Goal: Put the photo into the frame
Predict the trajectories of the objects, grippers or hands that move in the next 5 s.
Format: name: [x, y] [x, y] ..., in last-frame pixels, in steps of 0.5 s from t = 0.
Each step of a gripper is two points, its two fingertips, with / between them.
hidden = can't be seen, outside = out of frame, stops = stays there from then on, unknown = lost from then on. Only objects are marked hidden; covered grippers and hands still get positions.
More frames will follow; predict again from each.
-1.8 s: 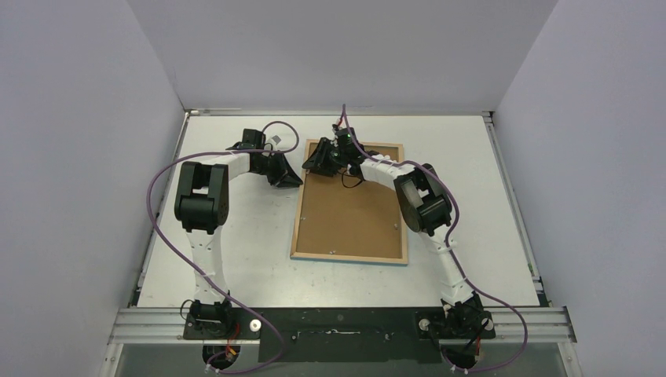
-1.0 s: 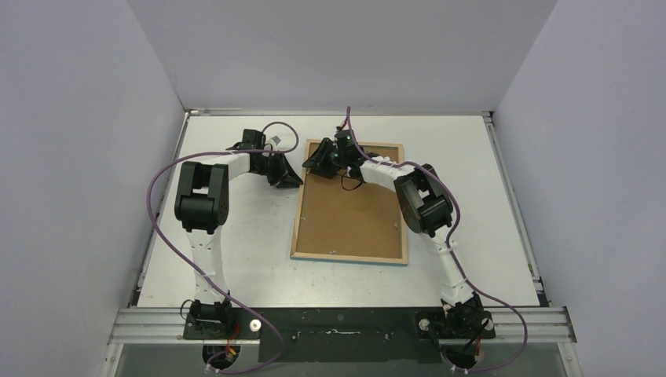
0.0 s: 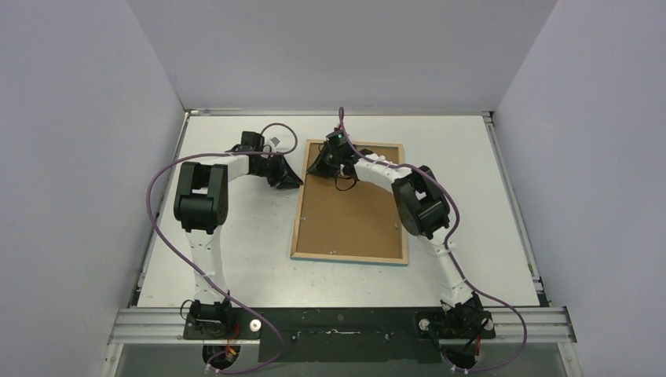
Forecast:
wooden picture frame: [352, 201] [364, 209] [376, 218] stops
robot's left gripper: [300, 187]/[303, 184] [308, 194]/[310, 192] [324, 209]/[325, 207] stops
robot's right gripper: [309, 172]/[311, 173] [318, 179]/[321, 179] [341, 187]/[347, 188] [334, 193]/[340, 195] [334, 194]/[336, 195] [330, 194]/[332, 195] stops

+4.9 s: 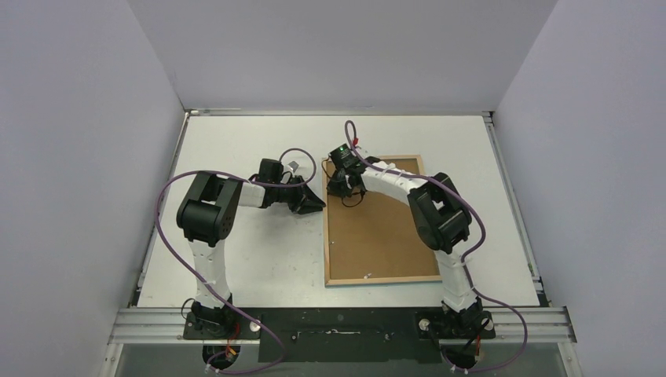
robot's left gripper: [323, 209]/[325, 205] [322, 208]/[325, 205] [322, 208]/[325, 205] [322, 209]/[325, 205] [322, 208]/[325, 205] [322, 208]/[325, 205] [322, 209]/[324, 205] [320, 207]/[322, 203] [320, 207]/[322, 204] [315, 204]/[318, 199] [296, 168]/[308, 160]
robot's right gripper: [329, 191]/[332, 193] [329, 182]/[331, 184] [328, 189]/[331, 191] [329, 191]/[331, 192] [330, 191]/[332, 192] [330, 192]/[332, 192] [329, 192]/[331, 193] [326, 189]/[328, 190] [326, 188]/[328, 190] [340, 181]/[347, 188] [415, 169]/[438, 185]

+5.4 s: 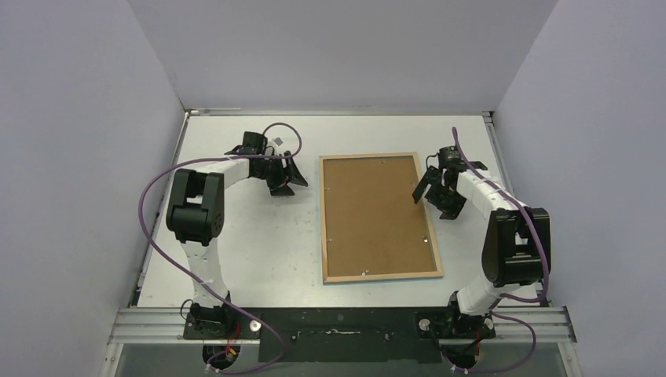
wooden picture frame: [376, 217] [372, 217] [351, 215] [344, 215] stops
robot's left gripper: [295, 193]/[307, 184] [290, 196]/[303, 188] [283, 201]/[297, 194] [296, 198]/[311, 193] [318, 208]/[329, 206] [319, 212]/[329, 210] [317, 216]/[327, 214] [317, 217]/[327, 215] [343, 221]/[350, 221] [341, 228]/[348, 228] [341, 228]/[348, 228]
robot's right gripper: [417, 203]/[441, 217] [408, 220]/[431, 233] [376, 224]/[400, 234] [381, 229]/[407, 231] [381, 241]/[399, 240] stops

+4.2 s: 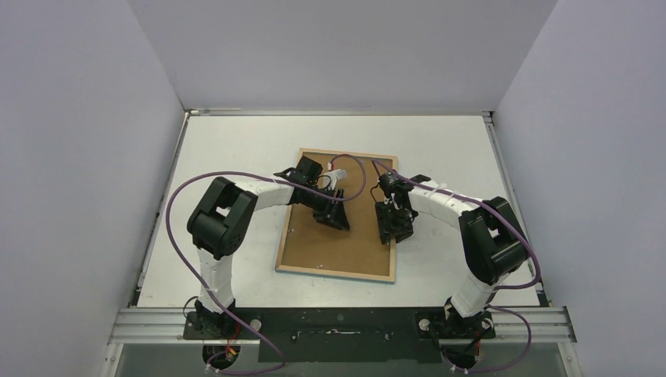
wooden picture frame: [342, 215] [342, 215] [342, 215] [340, 215] [328, 215] stops
robot's left gripper: [342, 228]/[349, 228] [341, 228]/[348, 228] [341, 228]/[348, 228] [340, 226]/[348, 226] [345, 221]/[351, 222] [351, 230]/[355, 230] [350, 234]/[354, 234] [350, 234]/[354, 234] [350, 234]/[354, 234] [348, 226]/[355, 226] [356, 196]/[363, 195]
robot's right gripper: [383, 242]/[395, 241] [385, 242]/[395, 241] [383, 242]/[396, 241] [383, 243]/[394, 242] [365, 247]/[378, 247] [367, 247]/[379, 247] [368, 247]/[378, 247] [368, 247]/[377, 247] [368, 247]/[377, 246] [363, 242]/[382, 243] [373, 201]/[392, 206]

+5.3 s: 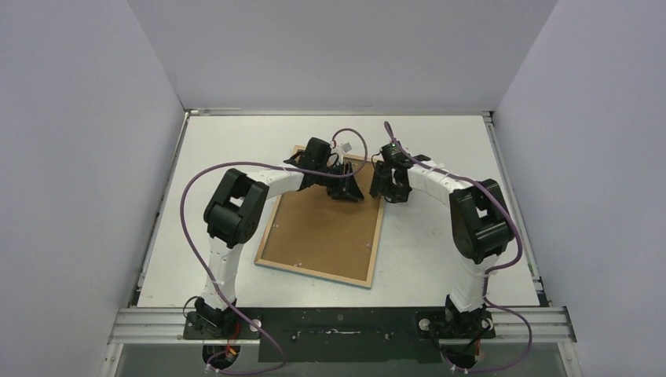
robot's left gripper: [358, 200]/[364, 198] [355, 205]/[361, 203] [355, 205]/[360, 204] [355, 205]/[360, 204] [355, 205]/[361, 204] [367, 196]/[372, 194] [369, 192]/[372, 191] [369, 192]/[372, 190] [348, 180]/[353, 178] [339, 199]/[346, 198] [361, 220]/[365, 219]
robot's right gripper: [374, 196]/[392, 200] [375, 190]/[390, 193] [378, 190]/[388, 192] [379, 190]/[387, 193] [379, 190]/[386, 193] [379, 190]/[388, 193] [380, 191]/[387, 194] [380, 190]/[386, 193] [377, 182]/[395, 189] [377, 205]/[400, 210] [369, 239]/[385, 239]

